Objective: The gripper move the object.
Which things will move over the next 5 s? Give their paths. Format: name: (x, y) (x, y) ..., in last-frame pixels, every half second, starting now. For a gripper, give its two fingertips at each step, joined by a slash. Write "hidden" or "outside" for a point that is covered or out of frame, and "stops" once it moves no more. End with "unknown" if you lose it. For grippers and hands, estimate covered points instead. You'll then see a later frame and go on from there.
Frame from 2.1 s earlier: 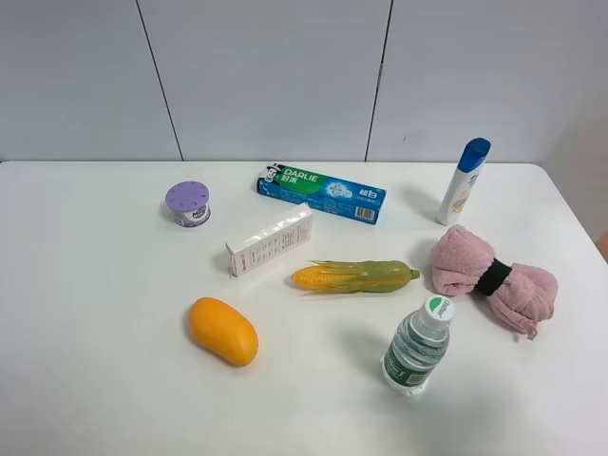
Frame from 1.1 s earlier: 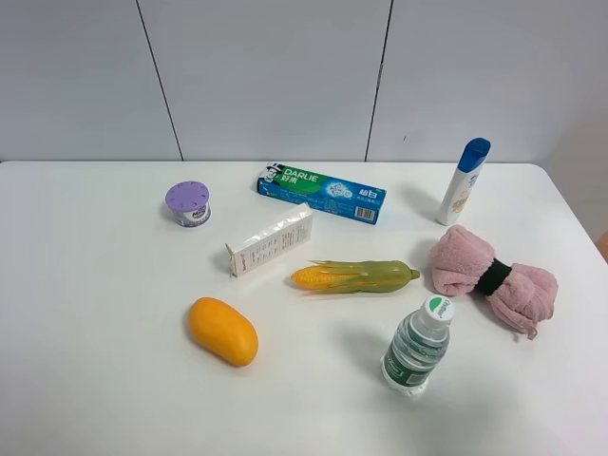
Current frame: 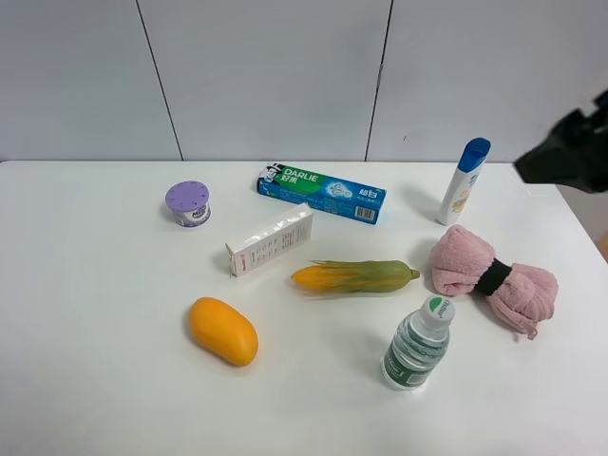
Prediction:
corn cob with green husk: (355, 276) (355, 276) (355, 276) (355, 276) (355, 276) (355, 276) (355, 276) (355, 276) (355, 276) (354, 267) (351, 244)
black robot gripper: (525, 181)/(516, 165) (440, 202)/(437, 188) (355, 222)/(358, 211) (355, 244)/(357, 227) (355, 266)/(356, 243) (354, 284)/(355, 256) (356, 299)/(356, 263) (357, 311)/(356, 269) (357, 307)/(356, 271) (360, 293)/(357, 266) (356, 271)/(355, 245)

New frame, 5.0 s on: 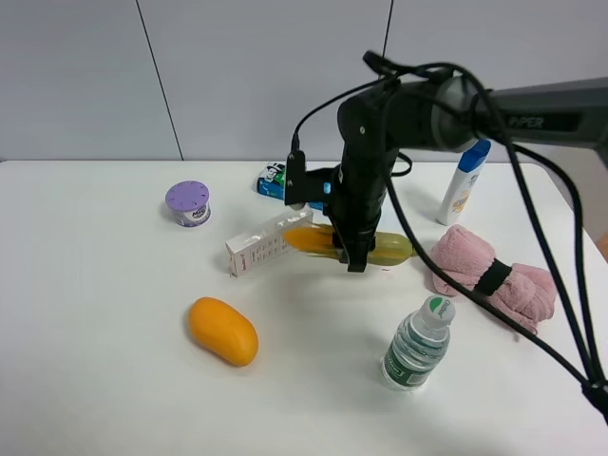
corn cob with green husk: (351, 244) (312, 173) (257, 142) (192, 155) (147, 189) (144, 231) (153, 254) (160, 267) (164, 274) stops
black robot gripper: (356, 271)/(355, 245) (296, 183)/(325, 172) (236, 144)/(275, 136) (172, 161)/(211, 153) (129, 197)/(165, 189) (126, 236)/(161, 230) (134, 255)/(170, 250) (143, 269)/(179, 264) (147, 272)/(182, 269) (145, 268)/(181, 266) (141, 268)/(184, 268)

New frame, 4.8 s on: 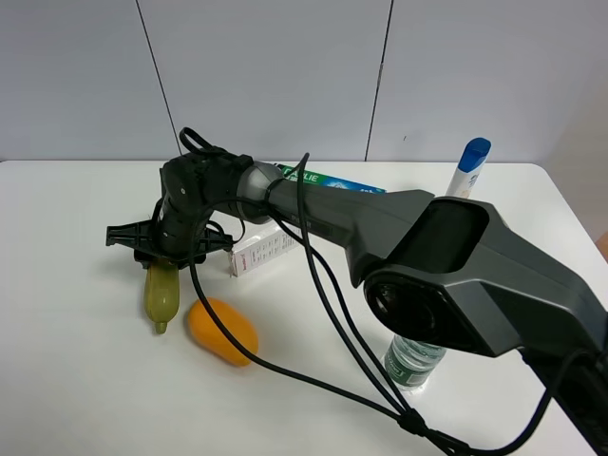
black robot gripper: (145, 268)/(181, 267) (136, 267)/(188, 268) (126, 235)/(178, 222) (156, 200)/(204, 170) (248, 126)/(291, 100) (353, 94)/(397, 75) (439, 88)/(486, 74) (555, 115)/(595, 100) outside outside outside

